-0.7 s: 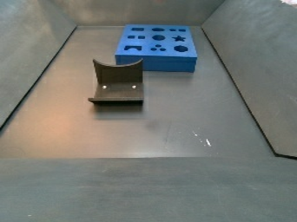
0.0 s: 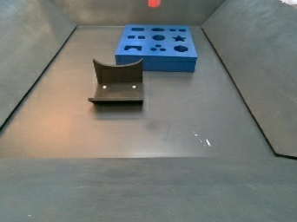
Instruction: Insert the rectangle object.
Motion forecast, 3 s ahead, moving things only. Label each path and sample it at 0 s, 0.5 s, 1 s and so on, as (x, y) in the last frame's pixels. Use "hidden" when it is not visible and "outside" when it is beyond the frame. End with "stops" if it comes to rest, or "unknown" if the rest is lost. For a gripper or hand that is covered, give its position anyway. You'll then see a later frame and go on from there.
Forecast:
red rectangular peg: (154, 3) (151, 6) (140, 8) (137, 8) (136, 11) (138, 14) (140, 15)

